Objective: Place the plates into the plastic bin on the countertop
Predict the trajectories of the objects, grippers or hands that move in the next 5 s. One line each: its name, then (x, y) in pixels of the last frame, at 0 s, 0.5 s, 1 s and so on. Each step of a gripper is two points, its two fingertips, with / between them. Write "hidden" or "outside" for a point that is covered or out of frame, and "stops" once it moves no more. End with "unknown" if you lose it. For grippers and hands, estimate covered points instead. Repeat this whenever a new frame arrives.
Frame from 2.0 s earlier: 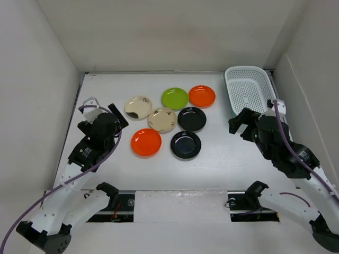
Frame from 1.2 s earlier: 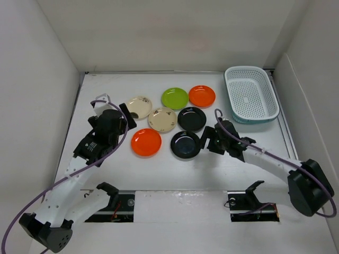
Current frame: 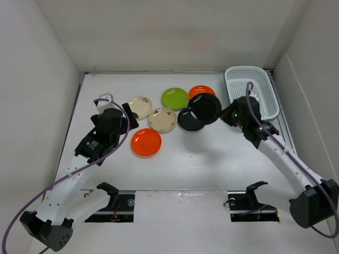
black plate: (204, 108) (248, 81) (244, 92) (243, 94) (243, 94) (243, 94) (243, 94) (243, 94) (243, 94) hidden hidden
black plate: (192, 119) (192, 119) (192, 119) (192, 119) (192, 119) (193, 116) (212, 102) (251, 87) (247, 92) hidden (244, 94)
robot's right gripper: (219, 114)/(219, 114) (258, 89)/(258, 89) (251, 88)/(259, 100) (208, 85)/(222, 93) (200, 119)/(211, 123) (203, 122)/(203, 122) (225, 100)/(225, 100) (260, 96)/(260, 96) (258, 97)/(258, 98) (239, 81)/(251, 93) (186, 116)/(197, 120)

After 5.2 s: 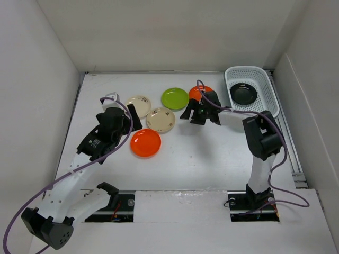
cream floral plate: (160, 120) (162, 121) (168, 122) (211, 85) (249, 90) (245, 93) stops
cream plate with dark patch: (137, 107) (137, 107) (137, 107) (137, 107) (137, 107) (137, 107) (137, 107) (137, 107) (137, 107) (138, 107) (153, 102)
robot's left gripper: (118, 124)/(139, 119) (113, 127)/(132, 119) (113, 127)/(132, 119) (113, 126)/(131, 118) (114, 125)/(133, 118) (115, 124)/(133, 117) (104, 128)/(122, 118) stops
robot's right gripper: (181, 118)/(190, 122) (173, 119)/(176, 120) (178, 122)/(178, 122) (231, 83)/(231, 83) (258, 97)/(258, 97) (253, 81)/(260, 95) (170, 95)/(181, 100) (147, 111)/(156, 116) (148, 110)/(151, 113) (150, 110)/(150, 110) (164, 92)/(164, 92)

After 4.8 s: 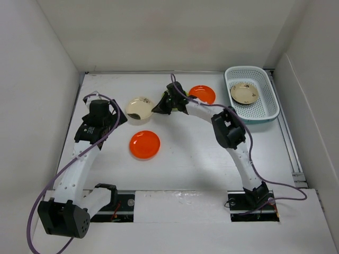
cream plate with dark patch: (140, 108) (189, 96) (244, 87) (244, 93) (244, 93) (244, 93) (244, 93) (244, 93) (244, 93) hidden hidden
green plate: (175, 98) (175, 98) (175, 98) (175, 98) (175, 98) (174, 98) (171, 98) (206, 75) (239, 90) (245, 93) (244, 92)
robot's left gripper: (104, 127)/(122, 116) (105, 126)/(123, 116) (107, 125)/(125, 116) (107, 124)/(126, 115) (108, 124)/(126, 115) (108, 123)/(126, 115) (108, 123)/(126, 114) (109, 123)/(128, 115) (132, 114)/(148, 107) (159, 100)/(176, 94) (108, 98)/(123, 86)
robot's right gripper: (153, 110)/(153, 110) (227, 70)/(227, 70) (254, 95)/(254, 95) (252, 81)/(259, 95) (188, 103)/(198, 112) (179, 104)/(183, 109) (180, 106)/(180, 106) (231, 75)/(231, 75) (256, 100)/(256, 100) (244, 79)/(252, 93) (162, 136)/(173, 136)

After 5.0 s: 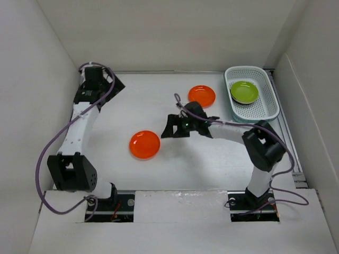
orange plate: (145, 144) (145, 146) (194, 100) (234, 85) (250, 89) (244, 91) stops
orange plate: (202, 96) (202, 96) (202, 96) (202, 96) (202, 96) (202, 96) (202, 96) (201, 96) (196, 94) (193, 96) (190, 108)
robot's left gripper: (108, 98)/(123, 86) (96, 117)/(112, 104) (105, 116)/(120, 105) (117, 116)/(131, 107) (134, 116)/(148, 108) (172, 92)/(187, 86) (182, 101)/(192, 97) (190, 98)/(193, 96) (189, 100)/(189, 100) (178, 96)/(179, 96) (176, 107)/(176, 107)
robot's right gripper: (162, 136)/(173, 136) (157, 144)/(159, 144) (189, 111)/(189, 111) (252, 95)/(252, 95) (258, 87)/(261, 96) (248, 77)/(254, 92) (237, 92)/(245, 103) (233, 103)/(241, 112) (231, 105)/(239, 114) (213, 108)/(222, 115) (198, 104)/(207, 109)

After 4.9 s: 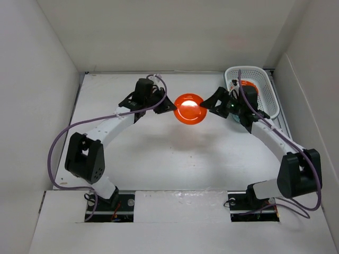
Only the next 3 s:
orange plate: (190, 109) (190, 105) (241, 82) (248, 86) (245, 90) stops
robot's left gripper: (176, 108)/(176, 107) (163, 109)/(179, 104) (140, 105)/(159, 100) (135, 110)/(154, 107) (132, 110)/(152, 107) (120, 104)/(141, 99) (90, 111)/(112, 101)
robot's right gripper: (200, 104)/(209, 110) (202, 104)/(202, 104) (259, 83)/(259, 83) (257, 90)/(257, 93) (260, 68)/(267, 83) (238, 76)/(251, 89) (261, 107)/(279, 113)

